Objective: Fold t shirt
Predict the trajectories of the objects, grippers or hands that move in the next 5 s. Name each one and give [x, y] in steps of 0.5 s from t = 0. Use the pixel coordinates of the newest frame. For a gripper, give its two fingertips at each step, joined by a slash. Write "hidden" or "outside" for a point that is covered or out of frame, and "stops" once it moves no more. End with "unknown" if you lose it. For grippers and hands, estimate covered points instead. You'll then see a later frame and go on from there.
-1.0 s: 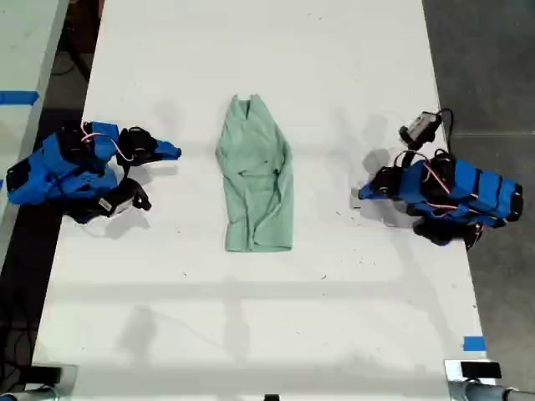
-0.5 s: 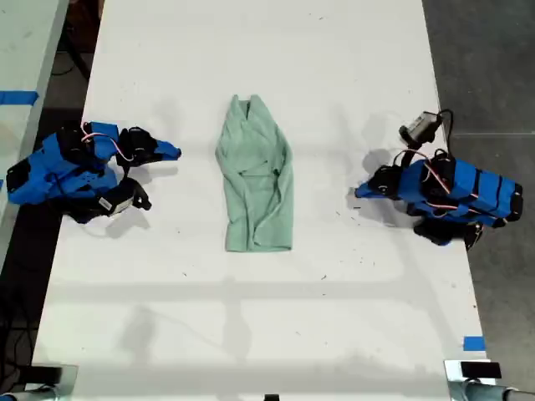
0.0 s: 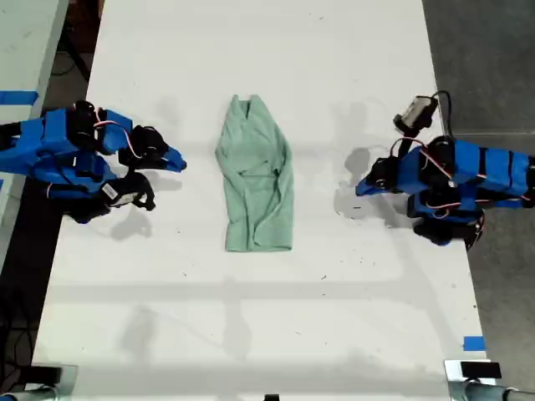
green t-shirt: [256, 177] [256, 177] [256, 177] [256, 177] [256, 177] [257, 187] [255, 196] [258, 181] [262, 160] stops
robot's left gripper: [190, 166]/[190, 166] [223, 198]/[223, 198] [235, 230]/[235, 230] [237, 245]/[223, 245] [239, 245]/[232, 245] [241, 252]/[240, 251] [234, 271]/[233, 271] [238, 217]/[237, 217] [244, 142]/[243, 142] [245, 131]/[244, 131] [224, 106]/[207, 112]
robot's right gripper: [359, 192]/[360, 192] [308, 210]/[309, 210] [290, 229]/[291, 229] [292, 236]/[303, 236] [288, 238]/[296, 238] [287, 245]/[289, 245] [285, 263]/[286, 263] [275, 210]/[277, 210] [281, 143]/[282, 143] [281, 135]/[282, 136] [306, 116]/[319, 123]

